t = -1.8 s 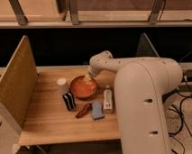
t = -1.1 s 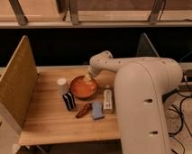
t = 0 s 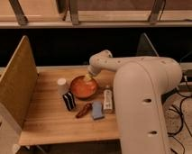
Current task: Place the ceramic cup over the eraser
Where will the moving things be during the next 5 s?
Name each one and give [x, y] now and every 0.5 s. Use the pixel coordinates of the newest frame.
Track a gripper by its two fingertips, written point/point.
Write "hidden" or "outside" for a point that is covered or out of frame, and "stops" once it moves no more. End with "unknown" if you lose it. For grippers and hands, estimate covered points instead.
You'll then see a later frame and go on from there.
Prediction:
robot's right gripper: [84, 82]/[93, 71] [85, 79]/[93, 67] [83, 78]/[90, 66] [73, 82]/[79, 69] [73, 82]/[79, 69] [65, 84]/[73, 72] [65, 84]/[72, 73] [58, 87]/[65, 76] [57, 90]/[63, 80] [59, 86]/[61, 83] [57, 81]/[58, 81]

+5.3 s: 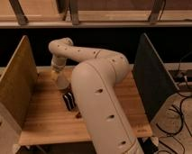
white ceramic cup: [61, 81] [64, 67] [74, 72] [75, 73] [77, 74] [72, 79] [68, 84] [68, 86] [67, 88] [66, 90] [65, 93]
robot's right gripper: [56, 77]/[56, 76] [59, 63]/[60, 62] [70, 65]/[71, 64] [71, 68]/[71, 67] [70, 67]/[71, 66] [63, 71]/[64, 70] [60, 76]/[61, 75] [60, 78]/[61, 77] [58, 81]/[59, 80] [56, 83]/[56, 82] [56, 86]/[56, 85]

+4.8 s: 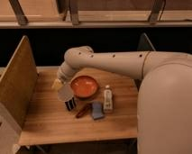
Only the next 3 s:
white ceramic cup: [65, 92] [66, 95] [66, 96] [69, 102] [71, 104] stops
robot's right gripper: [55, 85]/[56, 83] [56, 88]/[57, 87] [56, 89]/[57, 88] [58, 94]/[59, 93] [63, 96]/[64, 95] [64, 98]/[66, 94] [63, 103]/[68, 89]

